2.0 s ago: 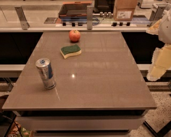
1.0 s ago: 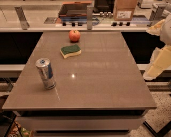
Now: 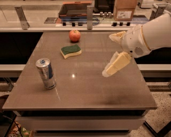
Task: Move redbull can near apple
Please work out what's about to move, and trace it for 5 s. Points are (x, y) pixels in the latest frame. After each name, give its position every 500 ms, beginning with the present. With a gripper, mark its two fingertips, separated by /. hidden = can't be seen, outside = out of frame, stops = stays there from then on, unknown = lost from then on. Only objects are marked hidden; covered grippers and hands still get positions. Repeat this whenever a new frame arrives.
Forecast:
white gripper with yellow fingers: (104, 74)/(110, 36) (95, 79)/(99, 42) (87, 83)/(92, 47) (79, 84)/(88, 47) (73, 84)/(84, 47) (72, 84)/(81, 47) (73, 81)/(84, 45) (70, 79)/(82, 47) (65, 80)/(76, 50) (58, 86)/(67, 54) (51, 88)/(60, 56)

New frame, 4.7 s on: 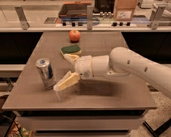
silver and blue Red Bull can: (46, 74) (46, 74) (46, 74) (46, 74) (45, 73) (45, 73) (45, 70) (49, 64) (57, 53) (67, 42) (77, 32)
white gripper with yellow fingers: (55, 88)/(65, 55) (49, 88)/(58, 56) (44, 87)/(52, 58) (40, 84)/(46, 61) (39, 78)/(44, 65) (38, 78)/(44, 65) (39, 76)/(45, 62) (43, 69)/(48, 56) (51, 56)/(57, 46) (60, 44)/(66, 35) (70, 34)/(75, 26)

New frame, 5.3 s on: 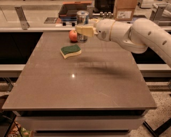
silver and blue Red Bull can: (83, 27) (84, 25) (85, 24) (85, 26) (86, 26) (86, 25) (87, 27) (87, 28) (86, 29) (86, 30) (85, 31)
white gripper with yellow fingers: (76, 28)/(81, 21) (77, 26)/(83, 21) (79, 25)/(84, 20) (79, 27)/(84, 22) (80, 26)/(85, 21) (80, 26)/(85, 21) (81, 28)/(86, 23) (82, 29)/(87, 24) (81, 30)/(86, 25) (81, 31)/(86, 26) (80, 32)/(85, 27)

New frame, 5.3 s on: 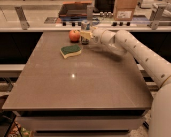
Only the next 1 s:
white gripper with yellow fingers: (80, 32)/(85, 28) (78, 32)/(85, 27) (75, 32)/(87, 26)

